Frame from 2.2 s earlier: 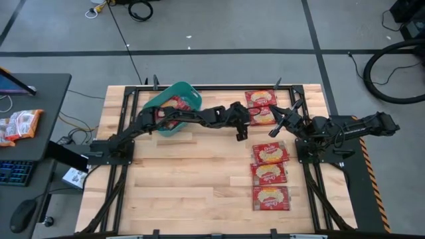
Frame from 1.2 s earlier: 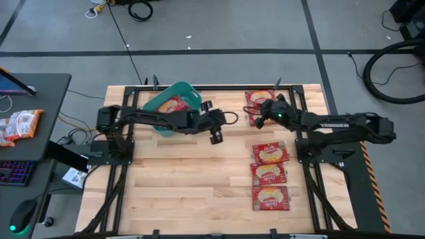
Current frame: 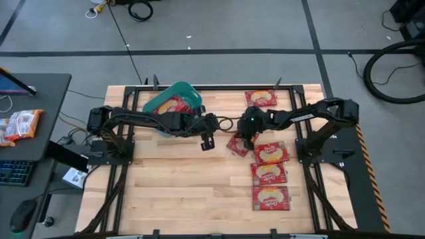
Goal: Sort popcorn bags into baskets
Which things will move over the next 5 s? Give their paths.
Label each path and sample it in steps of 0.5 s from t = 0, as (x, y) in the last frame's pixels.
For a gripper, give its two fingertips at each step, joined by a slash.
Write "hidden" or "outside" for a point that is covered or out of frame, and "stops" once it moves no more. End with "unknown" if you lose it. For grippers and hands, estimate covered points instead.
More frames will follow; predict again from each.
red popcorn bag: (242, 142) (241, 142) (235, 149) (230, 156) (228, 155) (223, 154) (210, 147) (201, 141) stops
robot's left gripper: (214, 125)/(215, 128) (210, 126)/(211, 129) (208, 129)/(209, 132) (217, 139)/(217, 142) (230, 145)/(230, 148) (231, 151)/(231, 154) (210, 139)/(210, 142) (202, 140)/(203, 143) (200, 136)/(202, 139) (198, 139)/(203, 145) (201, 139)/(200, 144)
robot's right gripper: (234, 137)/(234, 137) (248, 131)/(248, 130) (238, 143)/(238, 143) (247, 112)/(247, 112) (272, 92)/(272, 92) (272, 92)/(272, 92) (269, 94)/(269, 94) (268, 94)/(268, 94) stops

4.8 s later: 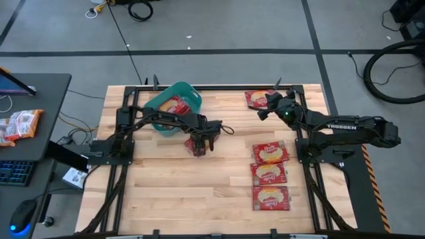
red popcorn bag: (201, 141) (201, 141) (201, 139) (202, 139) (202, 138) (201, 137) (194, 129) (186, 123) (178, 119) (171, 116) (170, 115)
robot's left gripper: (200, 139)/(201, 145) (206, 137)/(204, 143) (208, 143)/(210, 153) (205, 143)/(207, 152) (202, 143)/(203, 150) (201, 145)/(201, 145) (204, 135)/(204, 135) (182, 114)/(182, 114) (170, 111)/(170, 111) (168, 109)/(171, 113) (179, 107)/(183, 112)
robot's right gripper: (265, 95)/(265, 95) (265, 95)/(265, 95) (264, 96)/(265, 95) (264, 95)/(265, 95) (264, 96)/(264, 96) (263, 96)/(264, 96) (264, 96)/(264, 96) (263, 96)/(264, 96) (263, 96)/(263, 96) (258, 99)/(258, 98) (256, 98)/(257, 98)

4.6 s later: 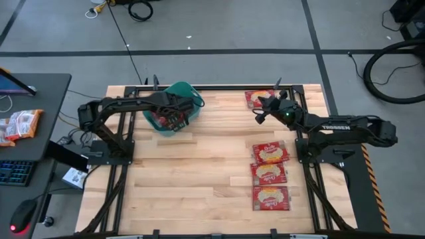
red popcorn bag: (261, 98) (258, 100) (256, 101) (247, 111) (236, 125) (236, 125) (237, 125) (237, 125) (224, 127) (207, 129) (205, 129)
robot's left gripper: (170, 110)/(173, 115) (183, 108)/(187, 113) (187, 113)/(190, 119) (191, 115)/(194, 121) (202, 125)/(205, 131) (211, 131)/(213, 137) (223, 131)/(225, 137) (229, 125)/(231, 131) (207, 133)/(209, 139) (208, 130)/(210, 136) (212, 125)/(217, 134)
robot's right gripper: (258, 97)/(258, 97) (257, 97)/(257, 97) (259, 98)/(259, 97) (244, 113)/(244, 113) (236, 124)/(236, 123) (249, 109)/(249, 109) (253, 106)/(253, 105) (258, 100)/(259, 100) stops

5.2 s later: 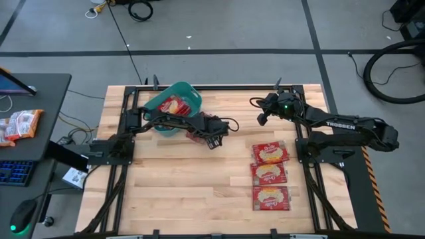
red popcorn bag: (202, 128) (197, 128) (196, 127) (190, 124) (184, 120) (178, 116) (171, 112) (170, 110) stops
robot's left gripper: (207, 125)/(213, 134) (202, 128)/(205, 135) (204, 132)/(204, 133) (205, 131)/(205, 132) (184, 119)/(185, 120) (177, 111)/(177, 112) (174, 105)/(176, 110) (193, 113)/(195, 119) (209, 116)/(210, 122) (211, 119)/(211, 126) (204, 119)/(205, 125)
robot's right gripper: (256, 102)/(256, 102) (255, 102)/(256, 102) (255, 102)/(256, 102) (255, 103)/(256, 102) (255, 103)/(255, 103) (253, 105)/(253, 105) (253, 106)/(253, 106) (253, 123)/(253, 123) (244, 122)/(244, 122) (244, 134)/(244, 134) (270, 151)/(270, 151)

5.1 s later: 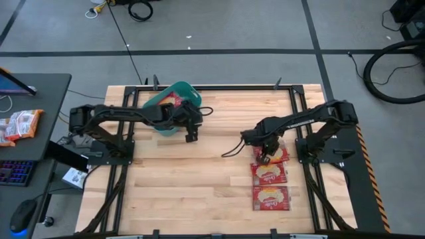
red popcorn bag: (270, 153) (249, 152) (224, 150) (223, 149) (222, 142) (221, 134) (220, 132) (219, 131) (219, 130) (217, 127) (202, 114)
robot's left gripper: (202, 118)/(203, 125) (198, 115)/(200, 122) (199, 119)/(200, 125) (212, 128)/(213, 134) (219, 149)/(219, 155) (218, 136)/(220, 142) (223, 136)/(225, 142) (225, 135)/(226, 146) (221, 135)/(222, 141) (220, 135)/(220, 136) (206, 118)/(206, 118)
robot's right gripper: (271, 155)/(271, 155) (236, 154)/(236, 154) (238, 137)/(238, 136) (236, 113)/(236, 113) (238, 111)/(238, 111) (247, 106)/(248, 106) stops

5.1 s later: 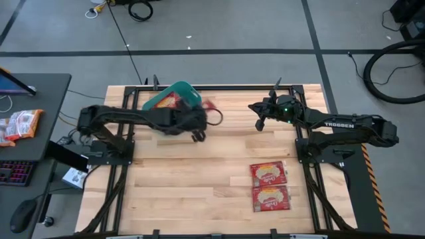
red popcorn bag: (199, 112) (172, 105) (170, 104) stops
red popcorn bag: (268, 173) (268, 173) (268, 173) (268, 173) (268, 173) (259, 168) (243, 159) (227, 150) (212, 137) stops
robot's left gripper: (201, 115)/(201, 115) (175, 106)/(175, 106) (170, 103)/(172, 106) (197, 114)/(199, 119) (200, 117)/(202, 122) (199, 116)/(200, 122) (195, 115)/(197, 120) (193, 116)/(195, 121) (196, 122)/(197, 127) (208, 132)/(209, 137) (211, 144)/(210, 149)
robot's right gripper: (248, 106)/(248, 106) (248, 107)/(248, 107) (248, 107)/(248, 107) (247, 108)/(247, 108) (244, 121)/(244, 121) (261, 165)/(261, 165) (271, 174)/(271, 174) (233, 159)/(233, 159) (226, 132)/(226, 132) (234, 116)/(234, 115) (237, 109)/(237, 109)

